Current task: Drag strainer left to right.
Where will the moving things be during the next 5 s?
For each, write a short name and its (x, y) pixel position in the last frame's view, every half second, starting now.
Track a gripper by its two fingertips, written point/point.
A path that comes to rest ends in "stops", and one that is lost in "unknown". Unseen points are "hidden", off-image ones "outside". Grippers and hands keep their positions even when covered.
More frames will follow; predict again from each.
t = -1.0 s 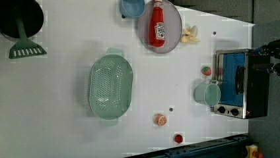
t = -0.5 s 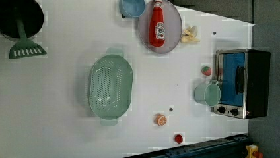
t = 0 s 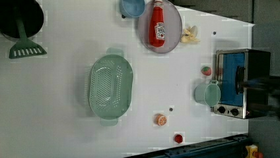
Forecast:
green oval strainer: (110, 87) (110, 87) (110, 87) (114, 88) (126, 86) (127, 84) (134, 81) (149, 80) (165, 81) (176, 82) (181, 82)
black robot gripper: (241, 84)/(248, 107) (148, 93)/(162, 114) (119, 84)/(126, 107) (115, 86)/(120, 107) (125, 74)/(127, 94) (127, 73)/(128, 93) (135, 72)/(136, 91) (148, 70)/(149, 89) (164, 72)/(164, 90) (177, 74)/(178, 92) (183, 76)/(187, 93)

